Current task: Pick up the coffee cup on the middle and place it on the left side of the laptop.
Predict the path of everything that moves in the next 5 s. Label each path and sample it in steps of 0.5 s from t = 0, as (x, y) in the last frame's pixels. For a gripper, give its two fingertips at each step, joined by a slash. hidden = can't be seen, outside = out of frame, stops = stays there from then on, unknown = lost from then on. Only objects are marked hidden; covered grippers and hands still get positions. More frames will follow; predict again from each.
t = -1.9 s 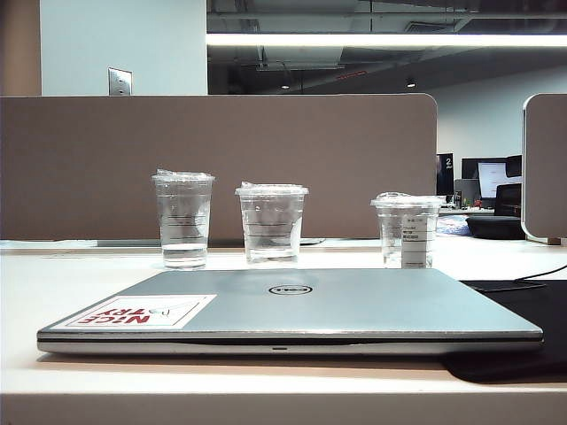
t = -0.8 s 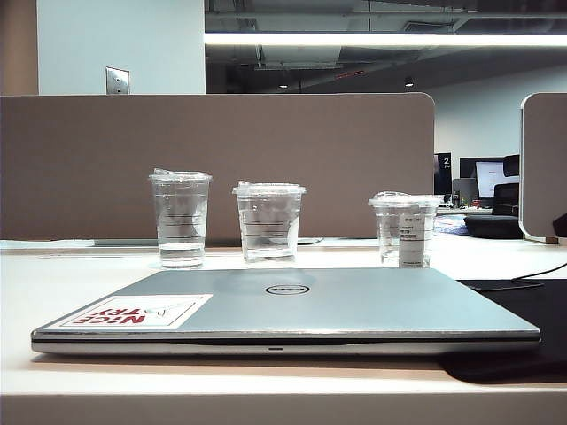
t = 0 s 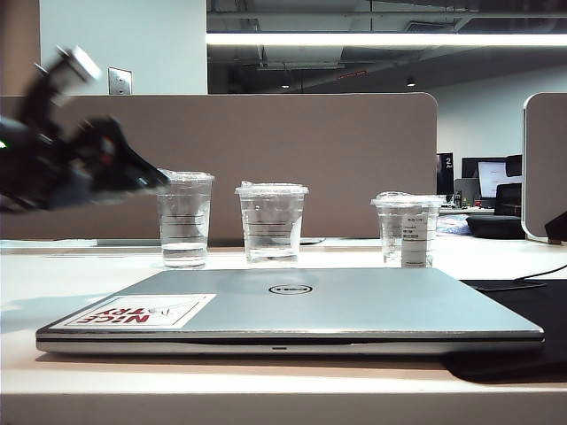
wide clear lidded plastic cup: (272, 222) (272, 222) (272, 222) (272, 222) (276, 222) (281, 222) (282, 223) (279, 213) (236, 186) (128, 181) (56, 204)
robot's left gripper: (132, 193)/(173, 183) (196, 239)/(232, 228) (217, 238)/(255, 237) (238, 250)/(272, 245) (263, 251)/(294, 245) (285, 244)/(316, 239) (286, 245)/(315, 240) (289, 243)/(313, 239) (258, 197)/(281, 192) (129, 177)/(158, 174) (63, 222)/(97, 219)
robot's right gripper: outside outside outside outside outside outside outside outside outside outside (542, 230)/(542, 230)

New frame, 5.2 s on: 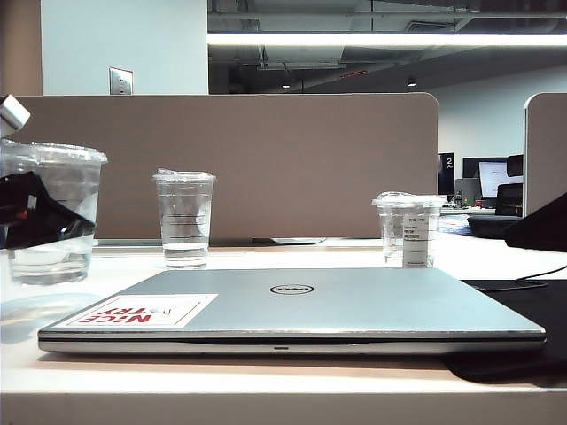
wide clear lidded plastic cup: (51, 212) (45, 244) (45, 247) (51, 247) stops
robot's left gripper: (60, 228)/(94, 224) (51, 258)/(88, 257) (46, 264)/(92, 262) (10, 268)/(62, 262) outside/(37, 245) outside outside outside outside outside outside
robot's right gripper: (533, 230)/(533, 230) (533, 230)/(533, 230) (533, 232)/(533, 232) (533, 232)/(533, 232) (533, 232)/(533, 232) (557, 198)/(557, 198) outside outside stops

